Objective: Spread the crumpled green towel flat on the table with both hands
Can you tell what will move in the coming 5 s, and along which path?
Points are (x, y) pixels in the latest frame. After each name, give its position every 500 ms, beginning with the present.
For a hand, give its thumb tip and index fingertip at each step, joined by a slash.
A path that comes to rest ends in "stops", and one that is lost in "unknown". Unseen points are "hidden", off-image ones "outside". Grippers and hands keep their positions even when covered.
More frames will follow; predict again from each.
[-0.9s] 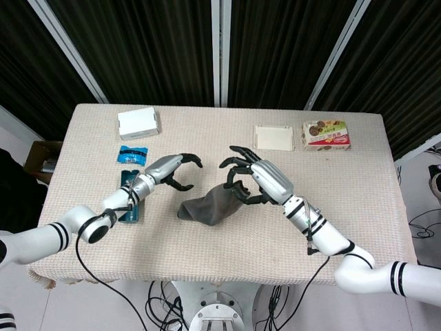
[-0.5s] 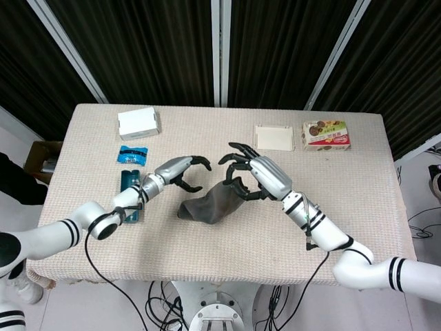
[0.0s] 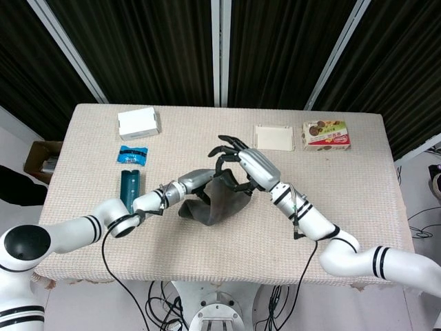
green and grey towel: (217, 201) (221, 197) (218, 183) (212, 152) (209, 152) (210, 177) (212, 192) (216, 198) stops
left robot hand: (209, 203)/(223, 177) (209, 204)/(223, 182) (197, 186)/(208, 166) (174, 157)/(181, 137) (167, 161)/(172, 143) (171, 195)/(178, 179) (167, 234)/(180, 201) (176, 216)/(188, 194) (184, 211)/(196, 193) (195, 213)/(202, 197) (195, 215)/(204, 200)
right robot hand: (231, 187)/(218, 172) (237, 180)/(224, 163) (252, 163)/(243, 149) (267, 141)/(262, 128) (269, 146)/(265, 135) (265, 182)/(261, 175) (266, 210)/(262, 202) (270, 224)/(265, 217) stops

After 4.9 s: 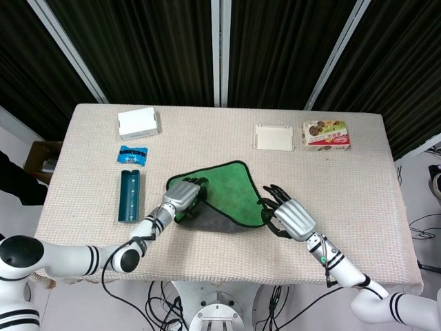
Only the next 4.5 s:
green and grey towel: (217, 199) (217, 199) (216, 200) (217, 204) (219, 212) stops
left robot hand: (196, 214)/(204, 199) (194, 220)/(202, 204) (187, 228)/(194, 214) (178, 244)/(182, 233) (179, 255)/(184, 246) (178, 260)/(189, 243) (162, 244)/(172, 221) (145, 228)/(151, 201) (141, 229)/(148, 203) (114, 213)/(116, 186)
right robot hand: (269, 224)/(264, 217) (270, 223)/(266, 216) (271, 225)/(266, 218) (269, 232)/(265, 225) (271, 240)/(265, 232) (279, 253)/(256, 228) (273, 231)/(249, 202) (260, 203)/(240, 176) (258, 196)/(238, 170) (274, 186)/(263, 157)

